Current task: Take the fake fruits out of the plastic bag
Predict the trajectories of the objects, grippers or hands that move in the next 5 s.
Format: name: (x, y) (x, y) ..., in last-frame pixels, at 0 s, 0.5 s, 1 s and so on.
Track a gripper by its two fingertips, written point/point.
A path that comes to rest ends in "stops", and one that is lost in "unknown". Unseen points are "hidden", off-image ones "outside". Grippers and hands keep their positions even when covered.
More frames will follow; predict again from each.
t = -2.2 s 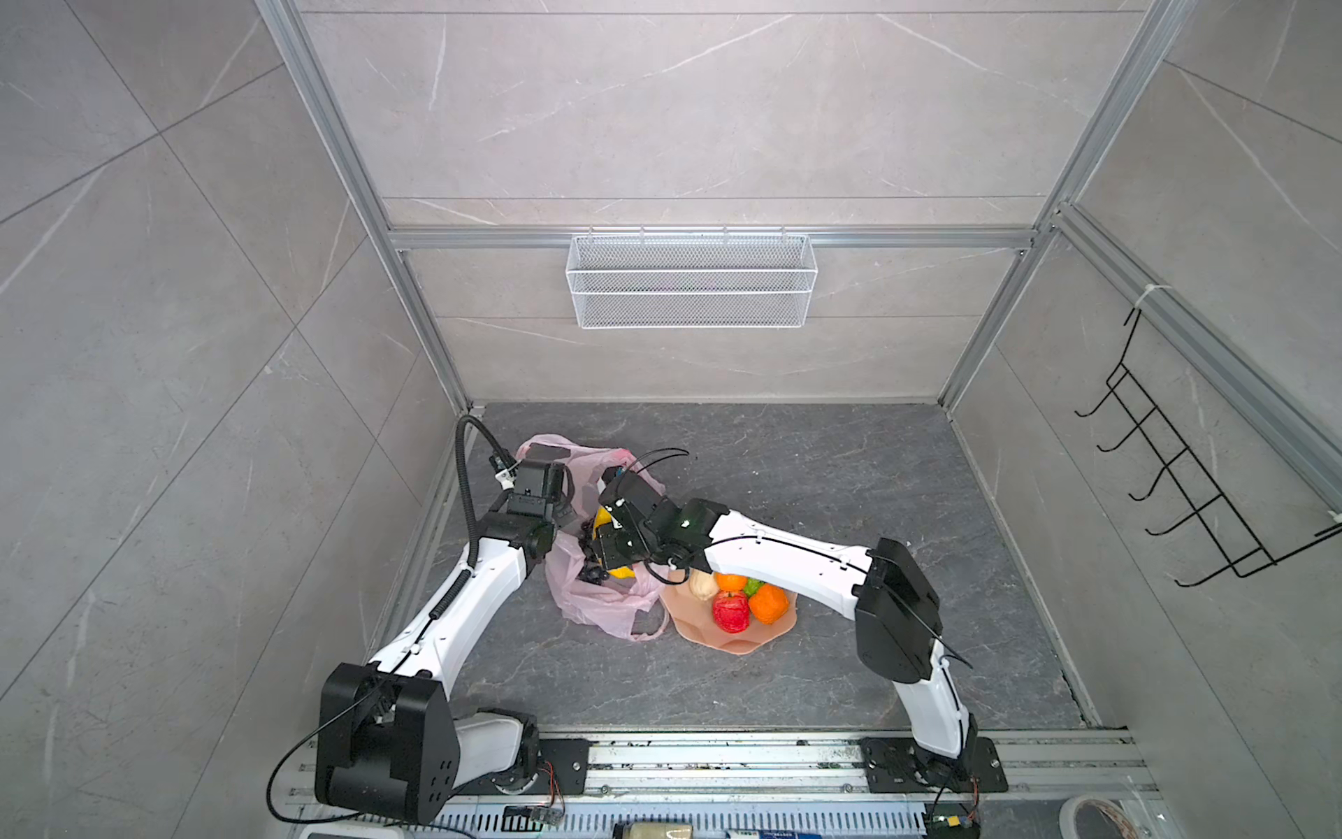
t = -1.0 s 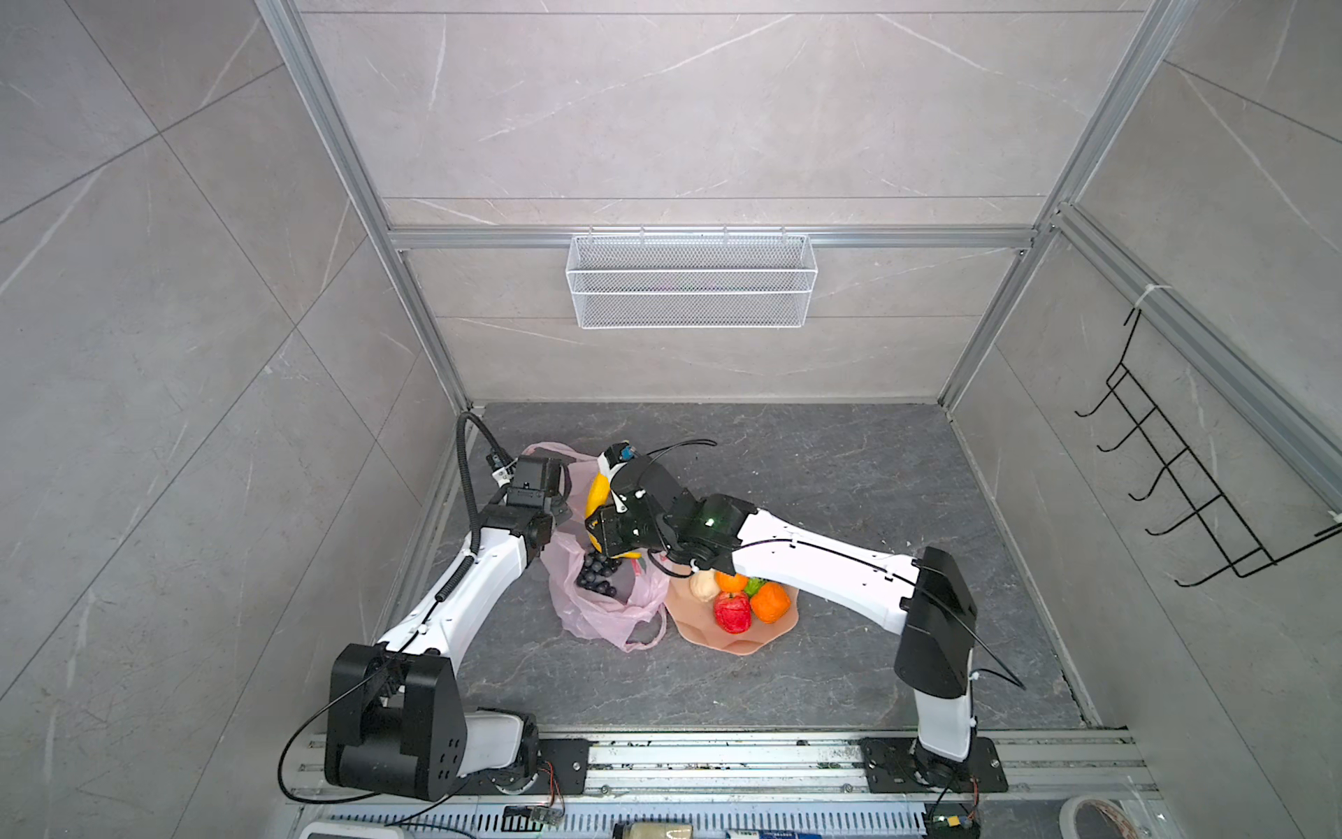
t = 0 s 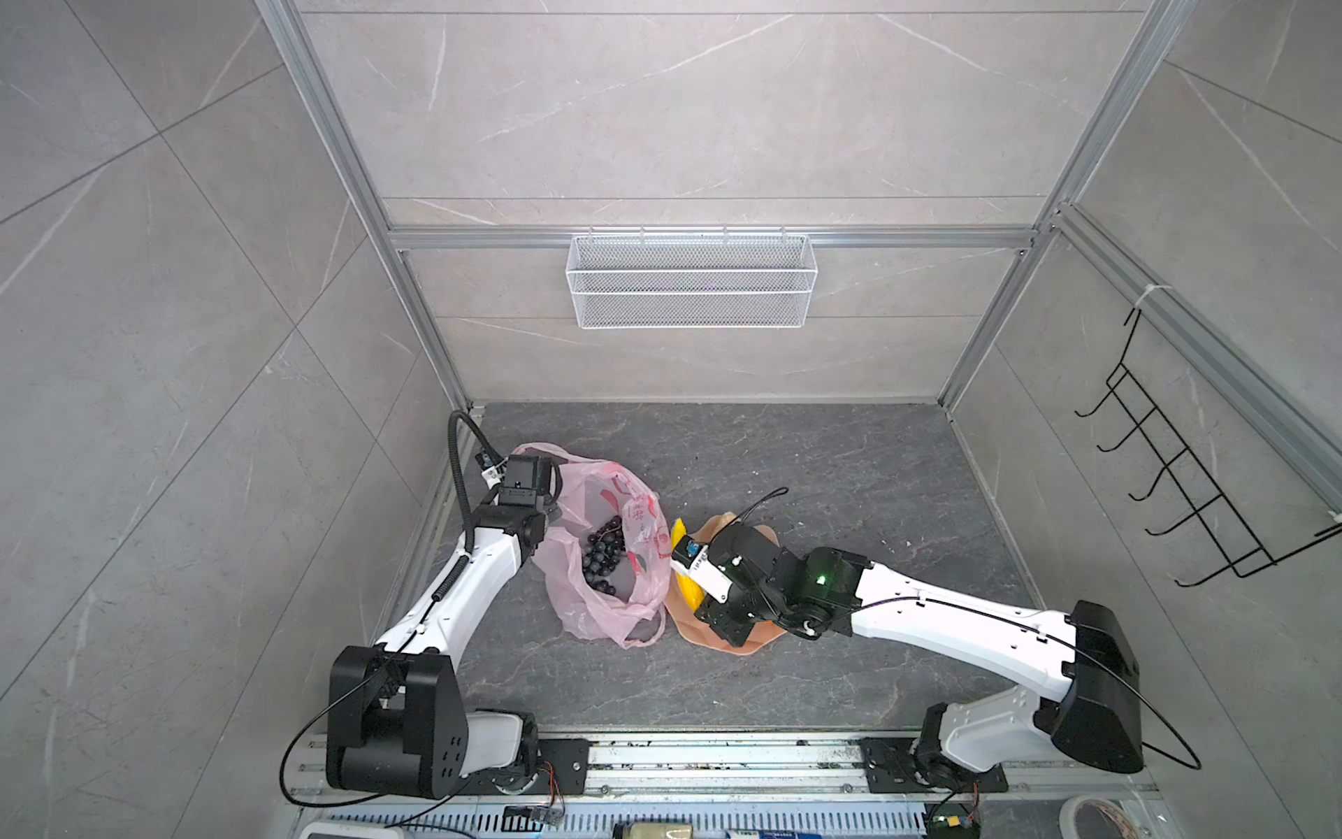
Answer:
yellow banana: (686, 573) (696, 600) (700, 609) (704, 615) stops
left gripper: (541, 470)/(547, 472) (537, 474)/(543, 476) (535, 474)/(542, 476) (535, 477)/(541, 479) (537, 485)/(543, 487) (539, 493)/(545, 495) stops
right gripper: (692, 608)/(711, 600) (698, 619)/(715, 606) (701, 624)/(716, 610) (702, 627)/(719, 612) (664, 595)/(685, 590) (589, 552)/(610, 558) (579, 535)/(600, 535) (591, 541)/(612, 543) (596, 536)/(617, 539) stops

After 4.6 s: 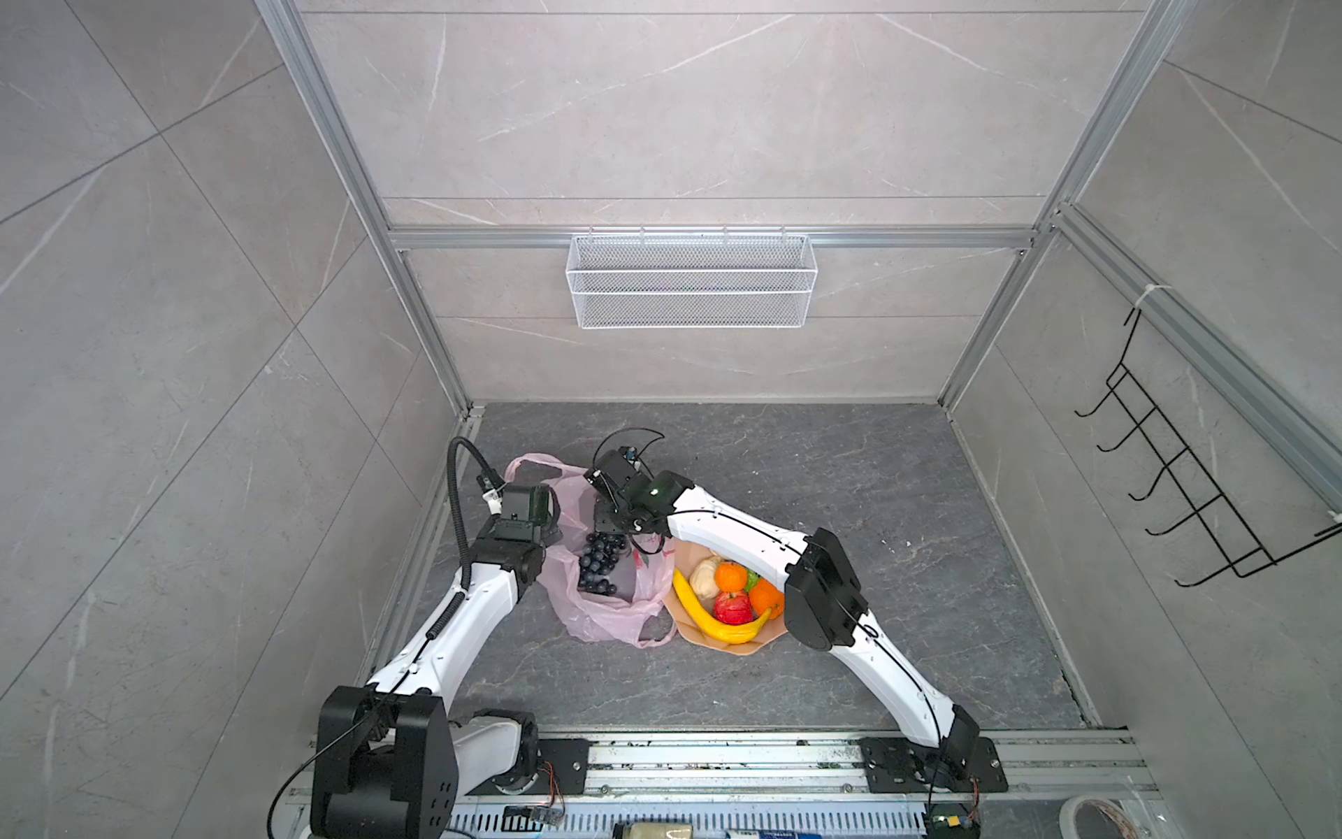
dark grape bunch: (600, 562) (600, 562) (600, 562) (600, 562) (600, 562) (601, 557) (604, 543) (607, 517) (636, 502) (674, 537) (694, 583)
pink plastic bag: (600, 554) (600, 554) (600, 554) (600, 554) (600, 554) (598, 554) (594, 547) (588, 528) (581, 518) stops
left gripper: (537, 497)/(543, 499) (537, 497)/(543, 499) (537, 497)/(543, 499) (537, 497)/(543, 499) (537, 497)/(543, 499) (537, 496)/(543, 498) (535, 480)/(541, 482) (530, 457)/(537, 460) (522, 453)/(528, 455) (519, 459)/(525, 461) (520, 464)/(526, 466)
right gripper: (602, 531)/(623, 535) (598, 533)/(619, 539) (596, 538)/(617, 544) (595, 539)/(615, 545) (599, 537)/(613, 542) (597, 530)/(609, 534) (597, 516)/(610, 520) (599, 494)/(612, 498) (629, 482)/(642, 487) (672, 521)/(685, 527) (694, 573)/(707, 579)

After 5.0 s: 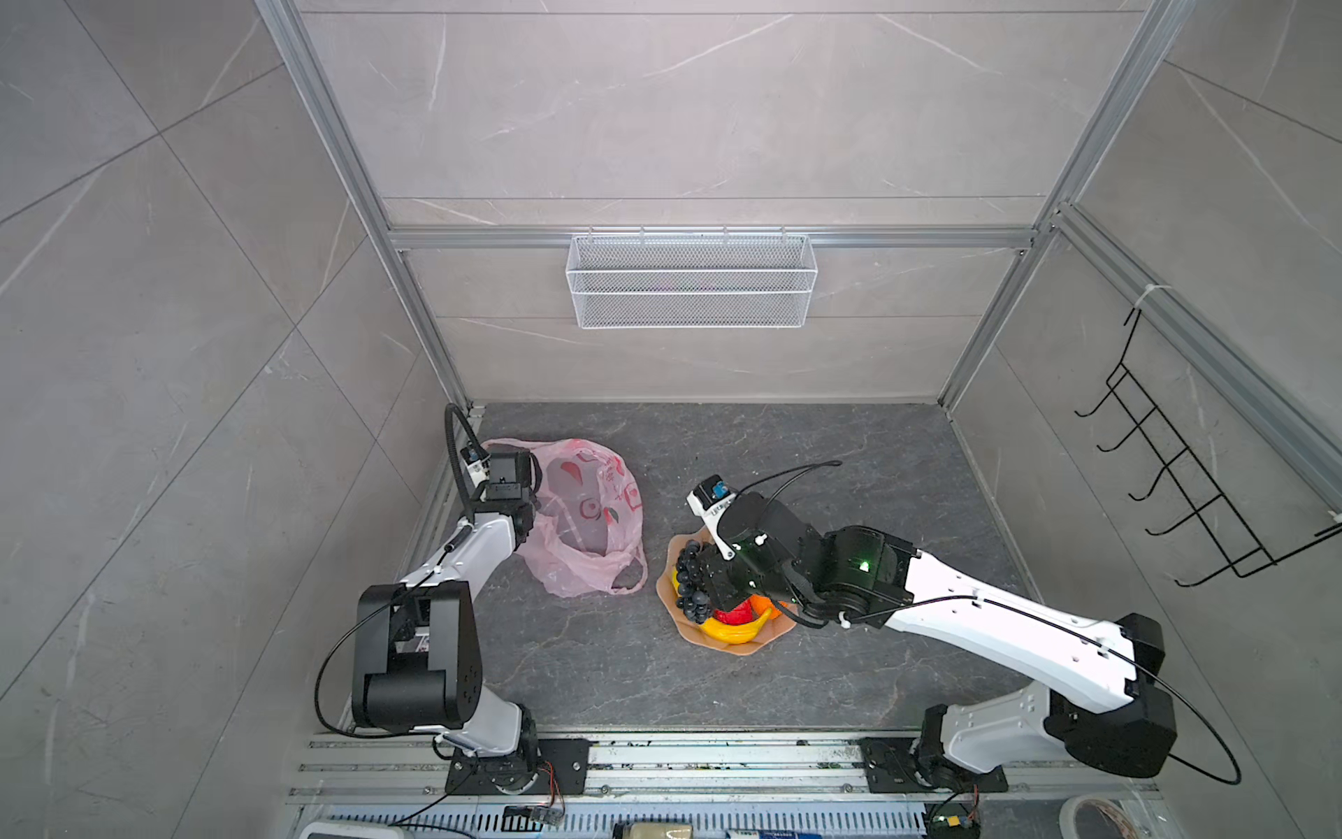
pink plastic bag: (579, 516) (579, 516) (579, 516) (579, 516) (579, 516) (579, 516) (579, 516) (586, 508) (596, 497) (618, 485) (686, 466)
left gripper: (520, 464)/(526, 466) (520, 464)/(526, 466) (518, 466)/(524, 468) (518, 466)/(524, 468) (518, 466)/(524, 468) (518, 466)/(524, 468) (518, 466)/(524, 468) (534, 448)/(540, 450) (555, 424)/(562, 426) (592, 405)/(598, 407) (687, 408)/(695, 407)
right gripper: (694, 573)/(707, 579) (681, 573)/(694, 581) (686, 564)/(698, 573) (684, 559)/(697, 566) (689, 545)/(708, 554) (690, 550)/(711, 558) (693, 550)/(712, 560) (701, 549)/(718, 562) (711, 548)/(726, 566) (727, 552)/(739, 572) (764, 573)/(774, 591)

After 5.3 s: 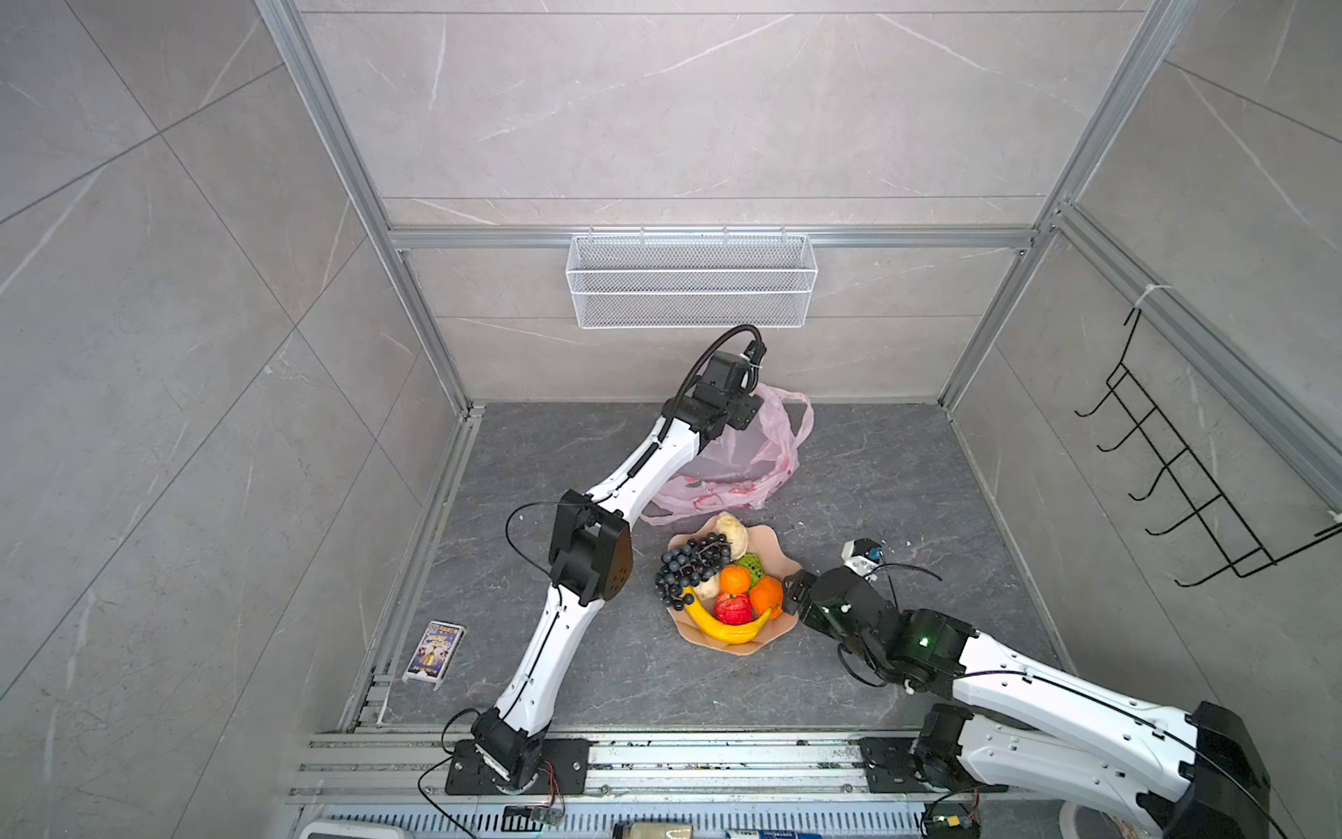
dark grape bunch: (690, 568) (690, 568) (688, 567) (678, 560) (665, 551) stops
red apple: (732, 608) (732, 608) (731, 607) (722, 602) (709, 594) stops
large orange: (767, 598) (767, 598) (766, 597) (756, 589) (744, 581) stops
small orange: (734, 581) (734, 581) (732, 580) (722, 572) (707, 562) stops
green fruit: (749, 571) (749, 571) (747, 569) (739, 563) (725, 556) stops
round cream fruit: (707, 585) (707, 585) (705, 584) (695, 577) (684, 568) stops
left gripper: (744, 409)/(753, 407) (723, 428)/(740, 401) (655, 483)/(666, 451) (614, 523)/(624, 494) (602, 532)/(613, 507) (590, 527)/(605, 505) (567, 517)/(588, 501) (529, 507)/(562, 504) (520, 519)/(559, 519) (522, 530)/(562, 530) (519, 539)/(560, 539)
right gripper: (786, 585)/(795, 602) (772, 589)/(780, 604) (763, 586)/(769, 601) (750, 581)/(756, 596) (741, 574)/(747, 590) (756, 571)/(762, 591) (780, 559)/(791, 567) (824, 531)/(847, 514) (851, 517)/(882, 512) (853, 525)/(884, 524) (851, 526)/(883, 526)

